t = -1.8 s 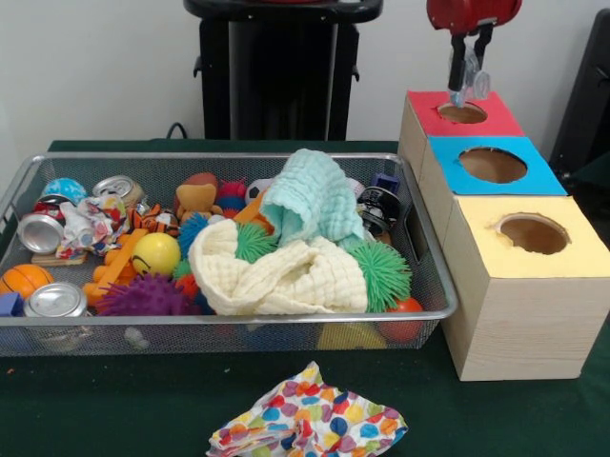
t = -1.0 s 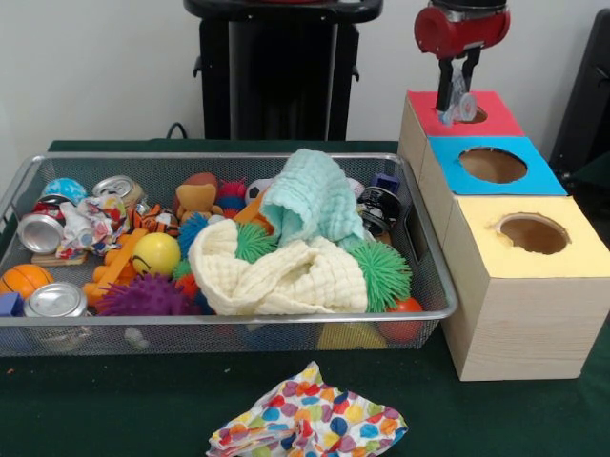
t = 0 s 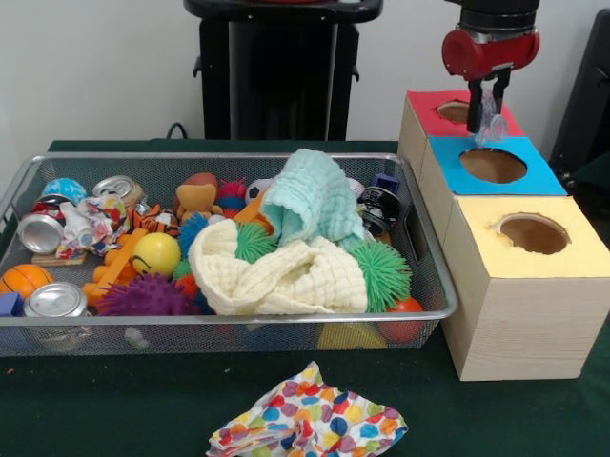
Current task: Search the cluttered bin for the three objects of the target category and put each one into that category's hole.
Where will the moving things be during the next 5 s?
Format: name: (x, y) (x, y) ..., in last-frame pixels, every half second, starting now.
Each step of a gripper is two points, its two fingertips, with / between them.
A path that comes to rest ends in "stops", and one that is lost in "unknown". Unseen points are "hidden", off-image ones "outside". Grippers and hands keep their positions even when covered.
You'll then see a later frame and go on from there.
crushed clear plastic bottle: (489, 121) (506, 123) (508, 128) (507, 141) (494, 162) hidden hidden hidden hidden hidden hidden
gripper: (485, 129)/(478, 131) (502, 131)/(495, 133) (504, 137)/(498, 139) (506, 147)/(499, 149) (511, 163)/(487, 169) (506, 169)/(482, 175) (510, 165)/(486, 171) (533, 129)/(510, 136) (527, 106)/(502, 112) (442, 93)/(417, 98) (374, 95)/(346, 97)

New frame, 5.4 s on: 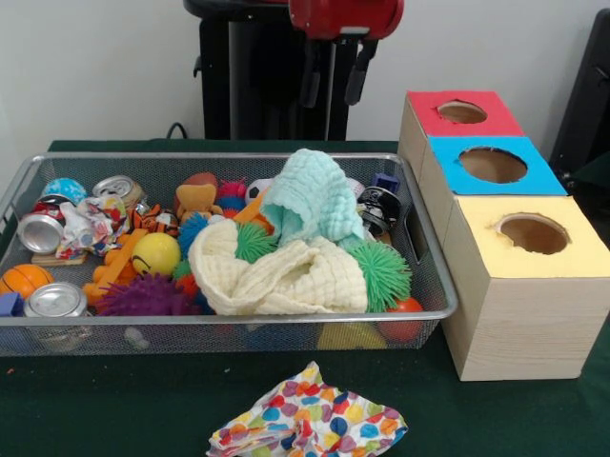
gripper: (343, 103)/(312, 105) (346, 124)/(313, 129) (364, 139)/(332, 146) (370, 153)/(341, 161) (366, 162)/(339, 171) (342, 167)/(313, 175) (323, 168)/(293, 176) (323, 175)/(294, 185) (326, 182)/(297, 191) (327, 184)/(299, 193) (328, 186)/(300, 195)

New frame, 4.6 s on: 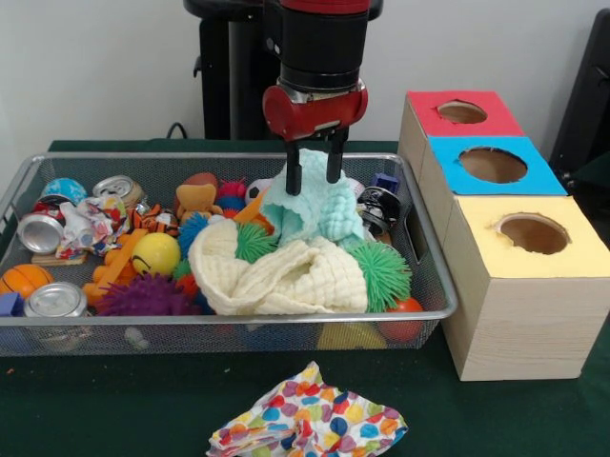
gripper: (327, 184)/(299, 194) (328, 187)/(300, 197) (330, 190)/(301, 200) (323, 192)/(306, 198) (311, 193)/(311, 193) (306, 186)/(306, 186) (185, 171)/(185, 171) (142, 175)/(142, 175) (205, 187)/(205, 187) (225, 187)/(225, 187) (238, 185)/(238, 185)

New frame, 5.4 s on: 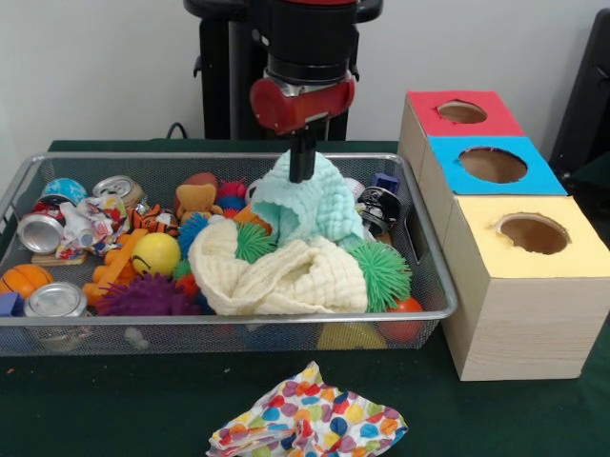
light blue cloth: (307, 199) (307, 199) (307, 199) (307, 199) (307, 199) (307, 200) (305, 210) (308, 216) stops
gripper: (301, 181)/(301, 181) (330, 176)/(330, 176) (334, 171)/(334, 171) (332, 171)/(331, 171) (343, 166)/(319, 177) (333, 175)/(309, 187) (331, 209)/(307, 222) (332, 224)/(308, 238) stops

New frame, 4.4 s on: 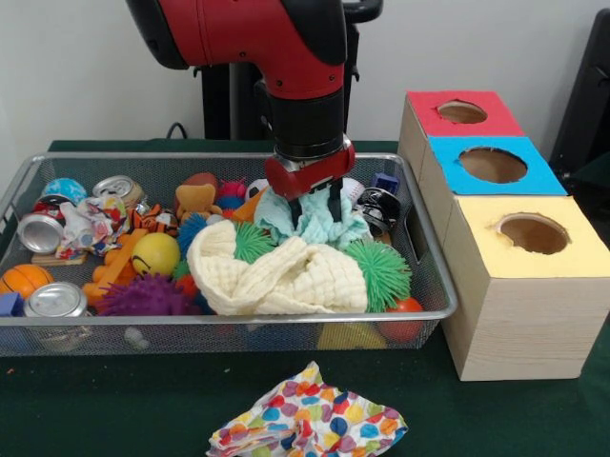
light blue cloth: (310, 218) (306, 218) (302, 218) (291, 214) (229, 201) (134, 204) (117, 223) (135, 238) (146, 241) stops
long orange toy brick: (259, 212) (256, 212) (252, 212) (244, 209) (229, 191) (223, 187) stops
small tan teddy bear: (197, 203) (196, 203) (195, 203) (193, 204) hidden (185, 207) (185, 207) (185, 207) hidden hidden hidden
gripper: (331, 227)/(307, 240) (330, 227)/(306, 240) (321, 228)/(301, 239) (300, 231)/(300, 231) (226, 196)/(226, 196) (119, 195)/(119, 195) (102, 209)/(102, 209) (142, 236)/(141, 236) (170, 238)/(137, 249) (163, 238)/(129, 250) (213, 228)/(182, 240)

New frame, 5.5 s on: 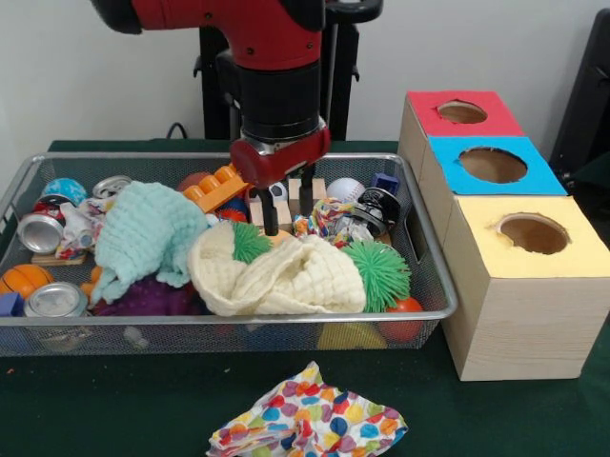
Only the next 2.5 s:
cream cloth: (274, 274) (275, 276) (276, 279) (275, 281) (270, 282) (254, 284)
green spiky ball: (376, 276) (376, 276) (376, 277) (375, 281) (373, 284) (365, 287)
gripper: (299, 219)/(274, 234) (333, 234)/(311, 251) (351, 262)/(329, 278) (349, 276)/(326, 292) (344, 286)/(320, 302) (324, 294)/(299, 310)

